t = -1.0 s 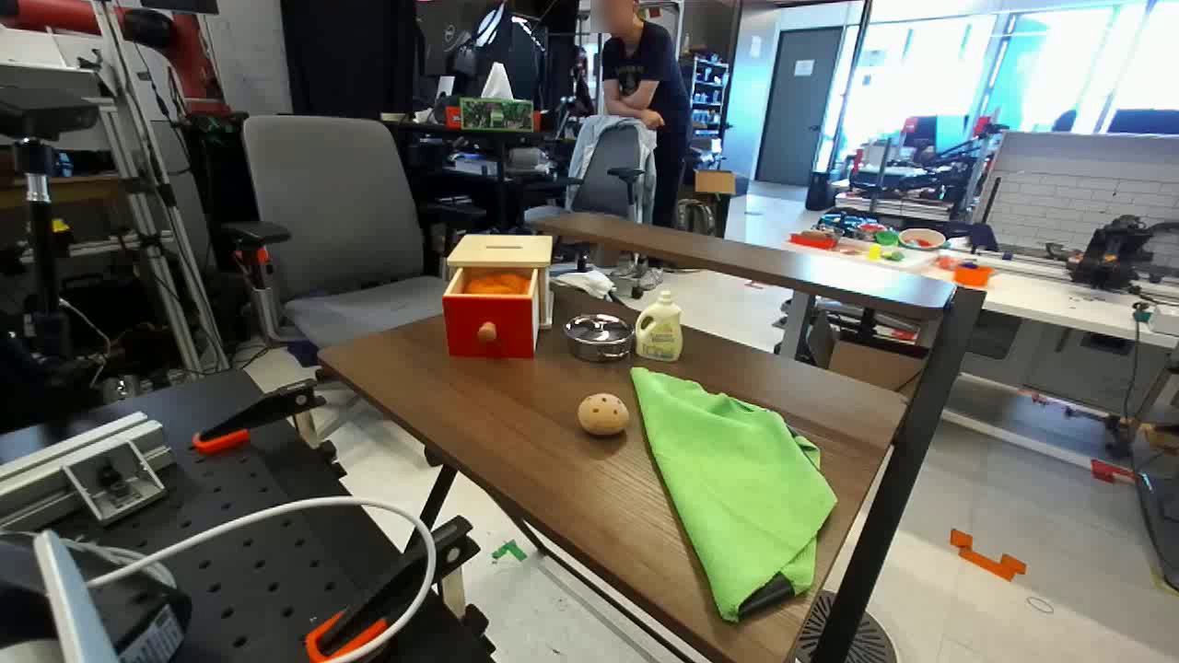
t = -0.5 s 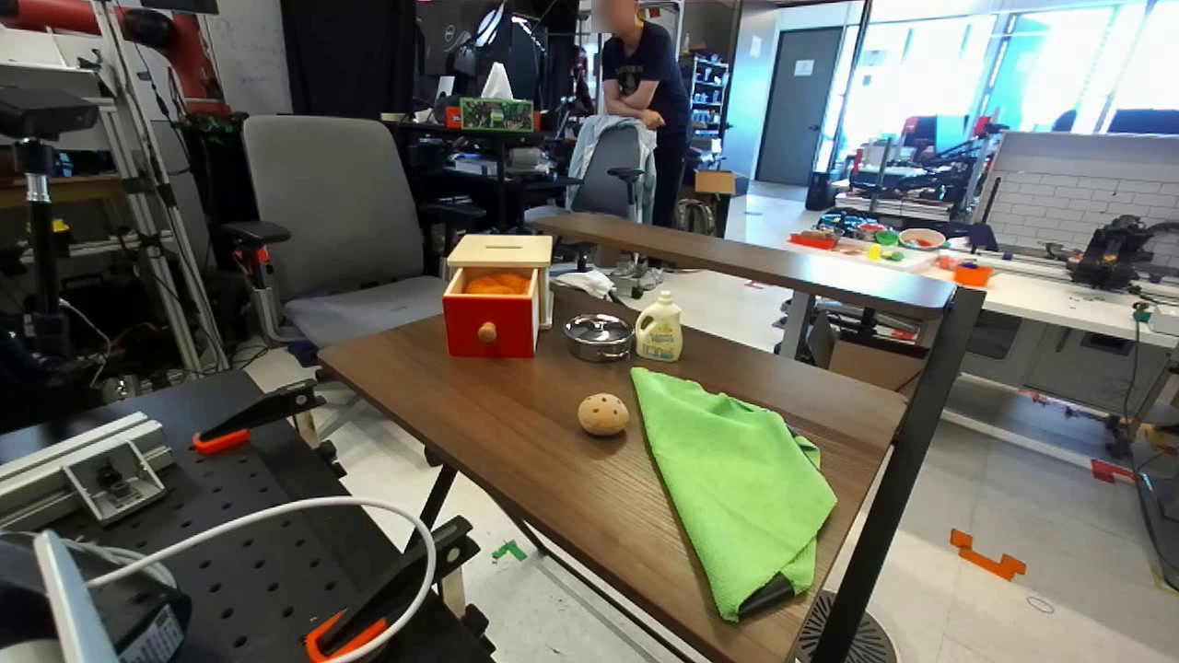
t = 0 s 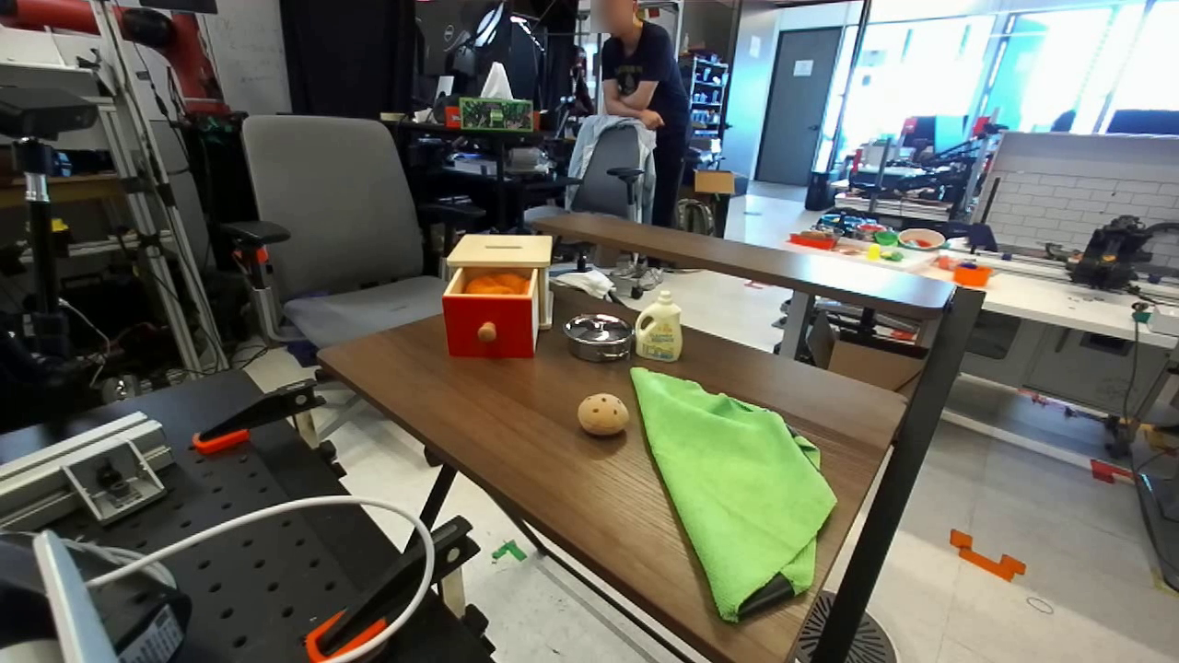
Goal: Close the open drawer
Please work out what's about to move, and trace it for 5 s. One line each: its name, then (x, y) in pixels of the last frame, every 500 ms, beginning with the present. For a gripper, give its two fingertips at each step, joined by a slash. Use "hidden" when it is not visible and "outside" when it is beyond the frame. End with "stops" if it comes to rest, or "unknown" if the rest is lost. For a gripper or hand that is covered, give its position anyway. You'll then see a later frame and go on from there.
red wooden drawer with round knob: (492, 311) (492, 311) (492, 311) (492, 311) (492, 311) (492, 311) (492, 311) (492, 311) (494, 300) (498, 289) (499, 286)
gripper: outside (261, 127)/(225, 154) (354, 280)/(317, 286) (359, 280)/(325, 285) (447, 319)/(414, 314) (518, 374)/(461, 359) (512, 366)/(447, 357) (515, 354)/(450, 349) (519, 342)/(457, 336) (522, 323)/(464, 317) (526, 322)/(469, 316)

